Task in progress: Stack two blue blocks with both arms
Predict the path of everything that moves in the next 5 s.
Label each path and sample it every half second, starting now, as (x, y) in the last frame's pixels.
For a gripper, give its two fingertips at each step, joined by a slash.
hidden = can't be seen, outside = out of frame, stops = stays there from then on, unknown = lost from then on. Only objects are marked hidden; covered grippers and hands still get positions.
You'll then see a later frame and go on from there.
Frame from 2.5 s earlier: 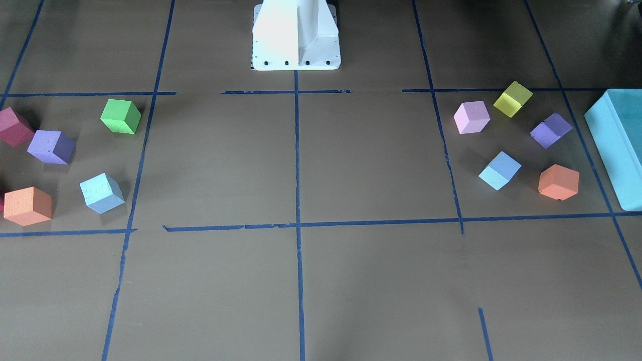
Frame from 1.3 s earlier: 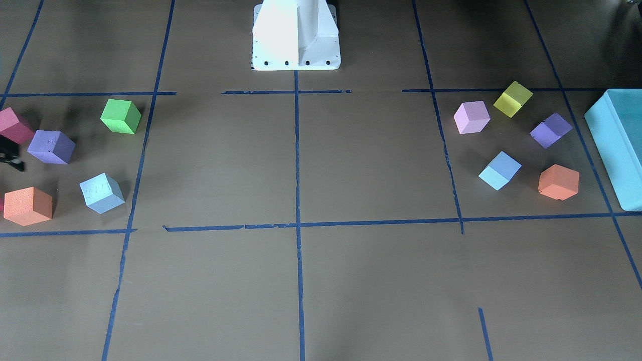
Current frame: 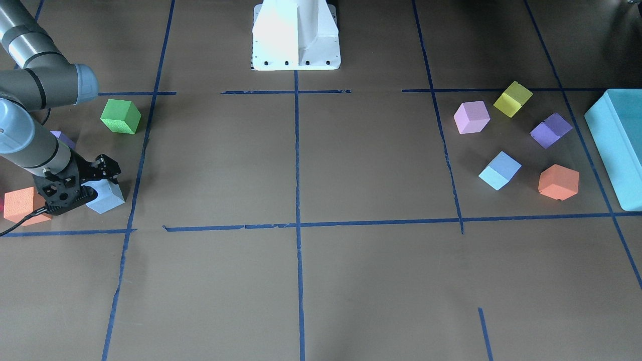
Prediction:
light blue block: (102, 193) (131, 195) (160, 197) (203, 195) (259, 187) (302, 181) stops
robot's left gripper: outside outside outside outside outside outside outside outside outside outside (639, 154)/(598, 142)
robot's right gripper: (109, 186)/(71, 203) (112, 189)/(85, 201) (137, 197)/(113, 205) (233, 190)/(210, 192) (304, 182)/(282, 182) (312, 180)/(289, 179) (326, 180)/(289, 180) (292, 188)/(249, 189) (130, 205)/(79, 217) outside outside

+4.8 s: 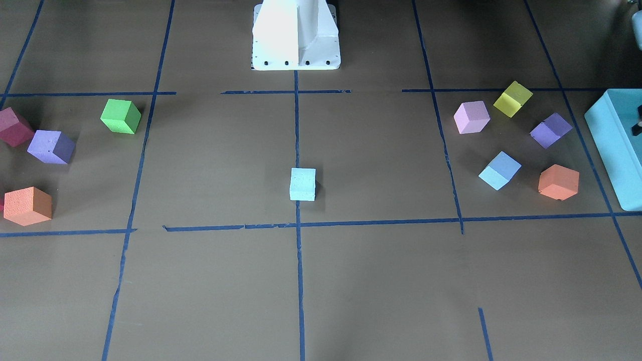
light blue block: (500, 170) (500, 170) (500, 170) (500, 170) (500, 170) (481, 172) (447, 175) (412, 178) (327, 160) (314, 164) (309, 171)
robot's left gripper: outside/(633, 134) (595, 161)/(557, 148) (541, 173)/(506, 157) (530, 175)/(497, 158) (518, 178)/(488, 161) (507, 181)/(485, 169) (487, 183)/(468, 174) (421, 179)/(401, 178) (336, 157)/(313, 157) (310, 163)/(288, 163) (314, 171)/(293, 171)

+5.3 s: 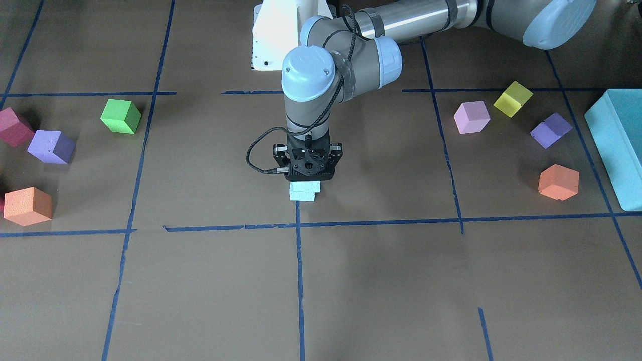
robot's left gripper: (317, 176)/(295, 177) (313, 180)/(291, 180) (310, 176)/(289, 176) (316, 176)/(286, 176) (325, 169)/(286, 169) (401, 161)/(359, 156) (555, 163)/(512, 152) outside/(611, 118) outside outside outside

